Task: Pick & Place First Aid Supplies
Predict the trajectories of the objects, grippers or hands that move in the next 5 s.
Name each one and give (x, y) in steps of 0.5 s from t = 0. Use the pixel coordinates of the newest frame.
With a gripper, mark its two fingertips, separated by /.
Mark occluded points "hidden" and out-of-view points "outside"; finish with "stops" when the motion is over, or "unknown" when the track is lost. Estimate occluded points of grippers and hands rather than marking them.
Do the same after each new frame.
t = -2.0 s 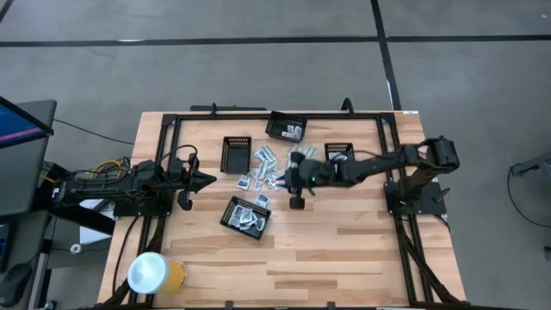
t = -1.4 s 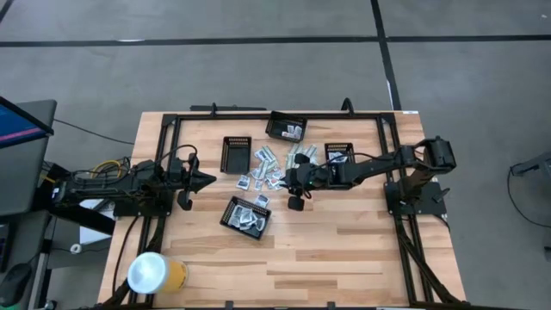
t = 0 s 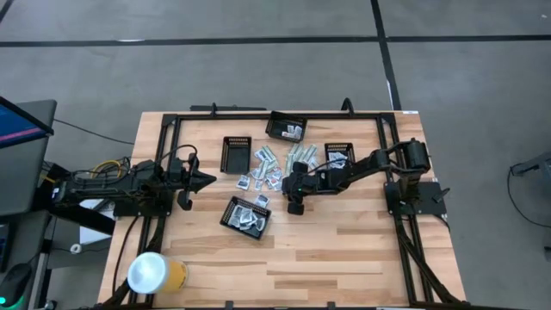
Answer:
white wipe packet: (282, 184) (283, 184) (288, 179) (290, 175) (290, 175) (288, 170) (286, 155) (284, 140) (283, 131) stops
robot's right gripper: (284, 190)/(285, 183) (288, 190)/(288, 189) (292, 181)/(292, 181) (292, 173)/(292, 173) (291, 184)/(291, 184) (292, 167)/(292, 167) (292, 133)/(292, 133) (287, 122)/(287, 122) (286, 123)/(288, 119) (271, 156)/(272, 151) (272, 178)/(272, 174)

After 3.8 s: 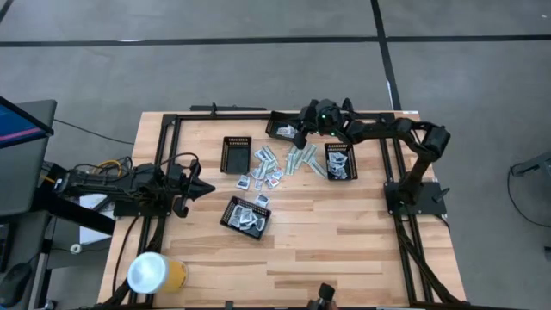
robot's left gripper: (215, 188)/(215, 189) (216, 177)/(216, 177) (216, 171)/(216, 172) stops
robot's right gripper: (287, 121)/(289, 119) (276, 139)/(277, 134) (271, 176)/(271, 171) (275, 175)/(276, 171) (280, 176)/(280, 172) (283, 180)/(283, 180) (282, 171)/(282, 171) (284, 160)/(284, 160) (288, 140)/(288, 140) (288, 128)/(288, 128) (287, 130)/(289, 127)

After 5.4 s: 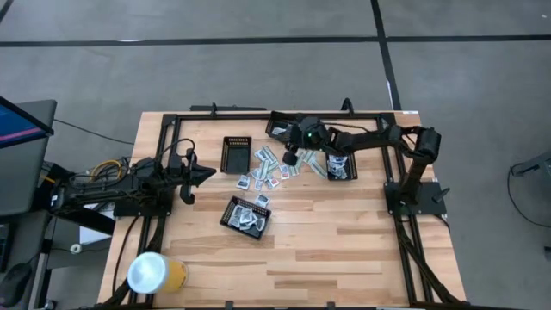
white wipe packet: (284, 171) (284, 171) (284, 171) (284, 171) (284, 171) (284, 172) (283, 172) (282, 173) (281, 174) (281, 168) (281, 160)
robot's right gripper: (275, 140)/(277, 135) (273, 164)/(273, 159) (278, 171)/(279, 167) (282, 172)/(283, 168) (283, 172)/(283, 168) (281, 170)/(282, 165) (280, 180)/(281, 173) (281, 181)/(282, 176) (282, 177)/(283, 177) (279, 162)/(279, 162) (278, 163)/(278, 163)

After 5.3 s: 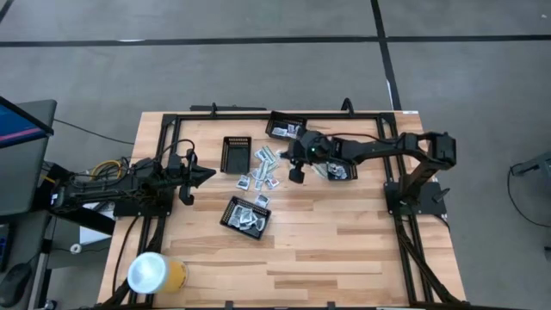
white wipe packet: (281, 155) (285, 141) (289, 127) stops
white wipe packet: (272, 180) (272, 180) (272, 180) (272, 180) (272, 180) (272, 180) (272, 180) (272, 179) (272, 176) (277, 162) (285, 141)
robot's right gripper: (280, 156)/(280, 156) (289, 130)/(289, 130) (291, 125)/(291, 125) (289, 124)/(293, 120) (274, 153)/(275, 147) (271, 182)/(271, 176) (271, 188)/(271, 182) (273, 185)/(273, 181) (273, 183)/(273, 183) (273, 167)/(273, 167) (281, 152)/(281, 152)

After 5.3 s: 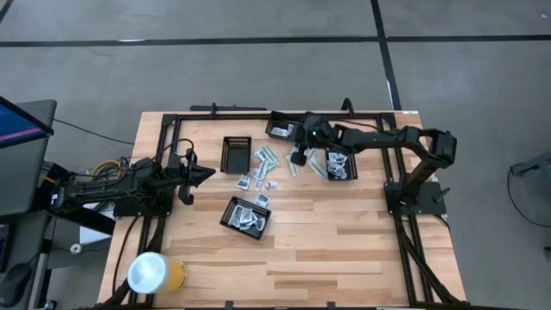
small square packet: (270, 185) (270, 185) (270, 185) (270, 185) (270, 185) (270, 185) (270, 186) (272, 184) (279, 175) (283, 171) (277, 178)
robot's right gripper: (287, 137)/(287, 137) (289, 124)/(290, 124) (283, 126)/(286, 122) (268, 160)/(270, 152) (269, 177)/(269, 170) (270, 180)/(270, 174) (272, 193)/(272, 187) (273, 187)/(273, 186) (277, 171)/(277, 171) (281, 171)/(281, 171) (280, 174)/(280, 174)

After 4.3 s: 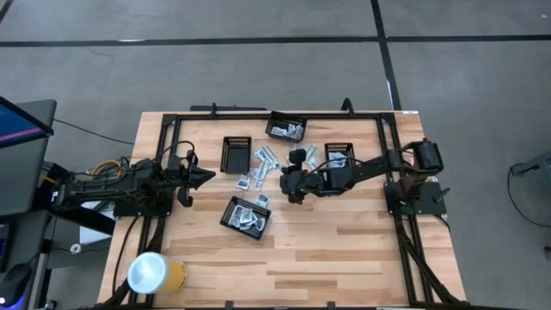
small square packet: (283, 170) (282, 172) (270, 187) (267, 199) (263, 210) (262, 215) (261, 217) stops
robot's right gripper: (281, 170)/(281, 170) (281, 172)/(281, 172) (272, 188)/(272, 188) (268, 202)/(268, 201) (268, 210)/(268, 210) (264, 212)/(264, 212) (260, 216)/(259, 216) (257, 209)/(253, 207) (272, 168)/(272, 163) (275, 186)/(274, 182) (265, 192)/(264, 189)

